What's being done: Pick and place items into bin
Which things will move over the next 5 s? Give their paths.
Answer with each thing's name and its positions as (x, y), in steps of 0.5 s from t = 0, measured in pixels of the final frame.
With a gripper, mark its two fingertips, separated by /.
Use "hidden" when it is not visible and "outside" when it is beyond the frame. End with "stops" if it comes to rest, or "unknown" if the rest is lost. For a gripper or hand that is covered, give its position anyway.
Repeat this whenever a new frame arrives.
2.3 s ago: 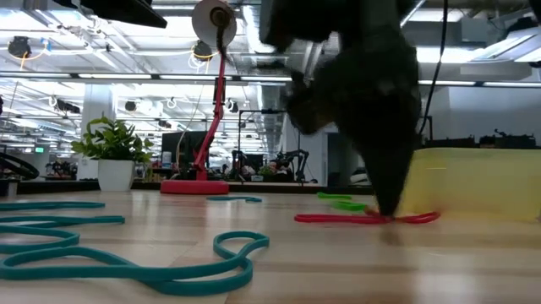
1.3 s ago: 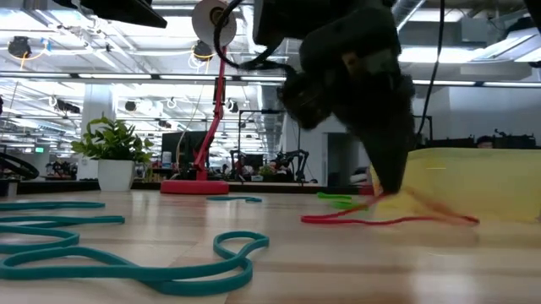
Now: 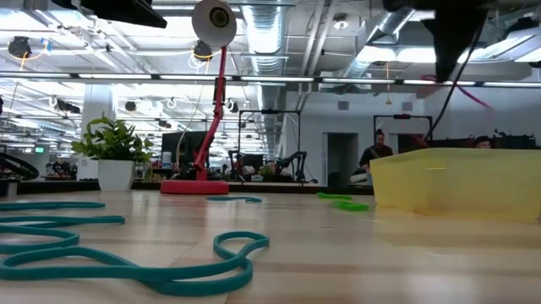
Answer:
red rubber band: (452, 100) (442, 143) (440, 189) (441, 199) stops
robot's right gripper: (440, 81)/(440, 81) (444, 126)/(445, 124) (468, 113)/(470, 109) outside outside outside outside outside outside outside (453, 65)/(453, 65)

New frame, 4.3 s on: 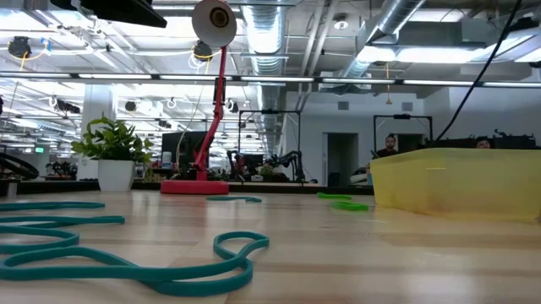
red rubber band: hidden hidden (441, 125) (423, 154) (413, 192) stops
green rubber band: (350, 206) (350, 206) (350, 206) (350, 206) (350, 206) (350, 206) (350, 206) (350, 191) (359, 88) (466, 115) (475, 164)
robot's right gripper: outside outside (442, 97)/(442, 97) (435, 128)/(437, 128) (393, 120)/(399, 123) (330, 170)/(339, 173) (335, 199)/(344, 195) (343, 210)/(347, 208) (357, 77)/(358, 77) (460, 100)/(460, 100) (489, 139)/(491, 137)

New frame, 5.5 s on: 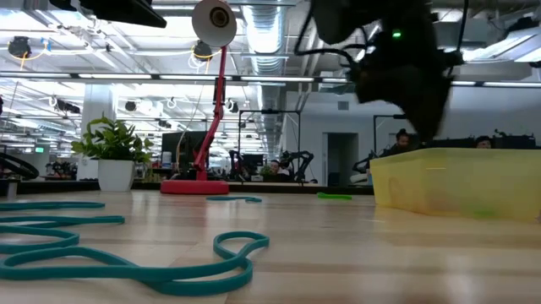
green rubber band: (334, 197) (334, 197) (334, 197) (332, 196) (329, 195) (325, 194) (327, 152) (361, 111) (441, 87) (469, 134) (471, 177)
robot's right gripper: (432, 140)/(438, 136) (348, 142)/(354, 140) (325, 167)/(332, 167) (331, 203)/(336, 201) (322, 200)/(323, 199) (317, 201)/(321, 199) (308, 187)/(308, 187) (366, 92)/(366, 92) (424, 53)/(424, 53) (464, 138)/(464, 138) (459, 157)/(462, 157)

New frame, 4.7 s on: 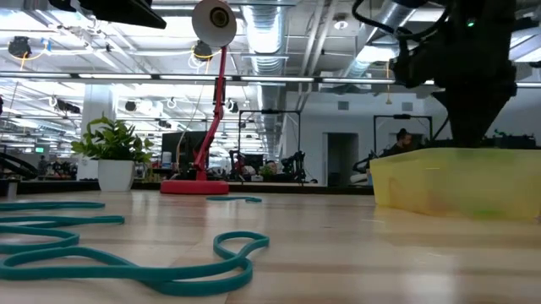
green rubber band: (472, 160) (471, 187) (470, 203) stops
robot's right gripper: (465, 157)/(465, 157) (458, 157)/(463, 157) (430, 125)/(437, 129) outside outside outside outside outside outside outside (446, 118)/(446, 118)

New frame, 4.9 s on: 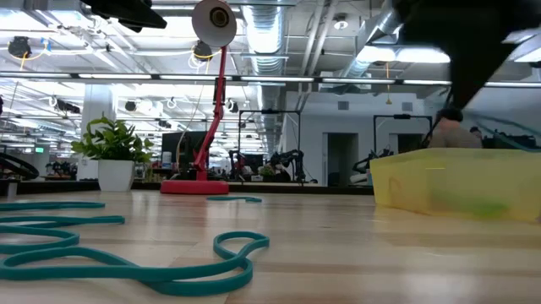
teal rubber band: (490, 127) (477, 160) (463, 193) (461, 199) stops
teal rubber band: (234, 199) (234, 199) (234, 199) (234, 199) (234, 199) (234, 199) (273, 162) (370, 109) (427, 123) (442, 176) (448, 198)
robot's left gripper: (166, 26)/(163, 24) (166, 27)/(163, 25) (176, 31)/(173, 29) (209, 95)/(209, 93) (228, 170)/(230, 170) (227, 199)/(230, 199) (244, 192)/(244, 192) (372, 50)/(372, 50) (427, 111)/(427, 111) (411, 131)/(416, 129) (322, 6)/outside
robot's right gripper: (458, 106)/(458, 106) (443, 151)/(444, 150) (430, 139)/(434, 134) (387, 45)/(389, 46) outside outside outside outside outside outside outside/(453, 6)

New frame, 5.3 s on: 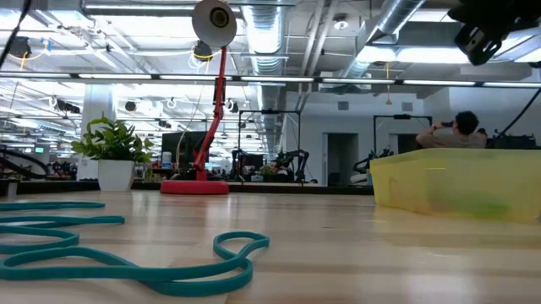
teal rubber band: (49, 205) (49, 205) (49, 205) (50, 205) (114, 183) (305, 90) (380, 128) (415, 164) (429, 180) (441, 197) (441, 197)
robot's left gripper: outside (95, 93)/(94, 90) (28, 170)/(26, 171) (24, 207)/(22, 208) (152, 154)/(152, 154) (310, 43)/(310, 43) (397, 87)/(397, 87) (410, 137)/(412, 136) (427, 102)/(431, 94) (389, 105)/(393, 98) (280, 60)/(278, 55)
robot's right gripper: (460, 1)/(451, 14) outside/(448, 10) outside/(448, 10) outside/(448, 10) outside/(446, 12) outside/(446, 12) (446, 1)/(439, 14) (448, 6)/(441, 19) (448, 7)/(441, 19) (448, 8)/(441, 20) (451, 14)/(444, 26)

